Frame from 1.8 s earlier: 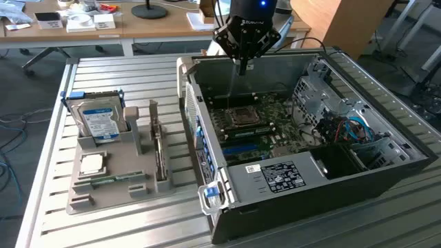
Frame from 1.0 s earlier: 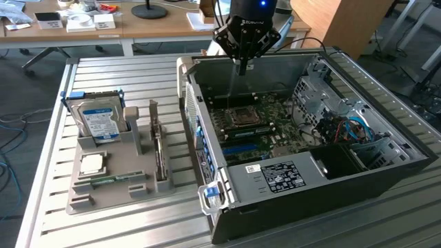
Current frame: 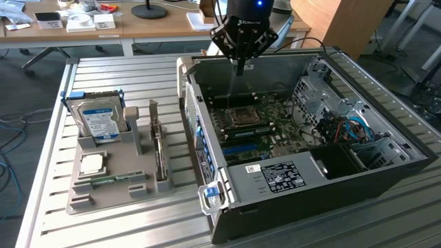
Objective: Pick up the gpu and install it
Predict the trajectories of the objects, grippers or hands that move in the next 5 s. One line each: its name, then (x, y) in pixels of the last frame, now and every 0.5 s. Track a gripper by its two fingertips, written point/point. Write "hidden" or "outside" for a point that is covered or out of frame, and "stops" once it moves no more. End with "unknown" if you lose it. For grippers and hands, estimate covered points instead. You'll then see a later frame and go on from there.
gripper: (237, 73)/(237, 74) (233, 74)/(232, 74) (229, 74)/(228, 74) (225, 75)/(224, 75) (221, 75)/(221, 75) (218, 75)/(218, 75) (214, 76)/(214, 76) (210, 76)/(210, 76) (205, 77)/(205, 77) (201, 77)/(200, 77) (196, 78)/(195, 78)

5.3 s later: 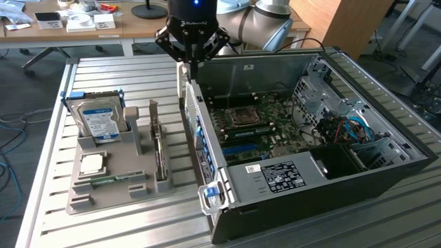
gripper: (193, 78)/(192, 78) (187, 78)/(187, 78) (182, 79)/(181, 79) (175, 80)/(175, 80) (169, 80)/(168, 80) (162, 81)/(162, 81) (161, 81)/(161, 81) (158, 81)/(157, 81) (156, 82)/(155, 82) (154, 83)/(153, 83) (152, 86)/(152, 86)

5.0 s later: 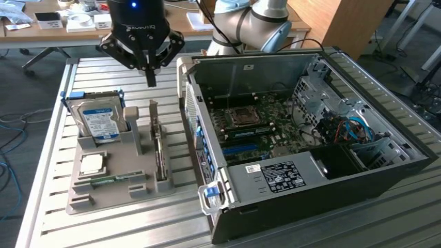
gripper: (152, 86)/(152, 86) (151, 89)/(151, 89) (150, 91)/(150, 91) (149, 94)/(149, 94) (148, 96)/(148, 96) (148, 96)/(148, 96) (147, 100)/(146, 100) (147, 104)/(147, 104) stops

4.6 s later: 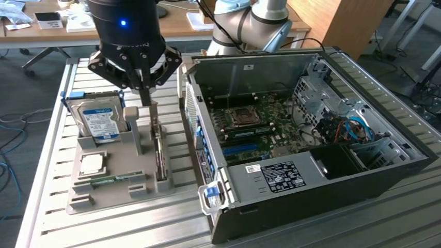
gripper: (148, 105)/(147, 105) (148, 107)/(148, 107) (148, 107)/(148, 107) (148, 107)/(148, 107) (148, 107)/(148, 107) (148, 107)/(148, 107) (151, 107)/(145, 108) (157, 106)/(138, 108) (159, 106)/(136, 108) (159, 107)/(137, 110) (160, 111)/(138, 113)

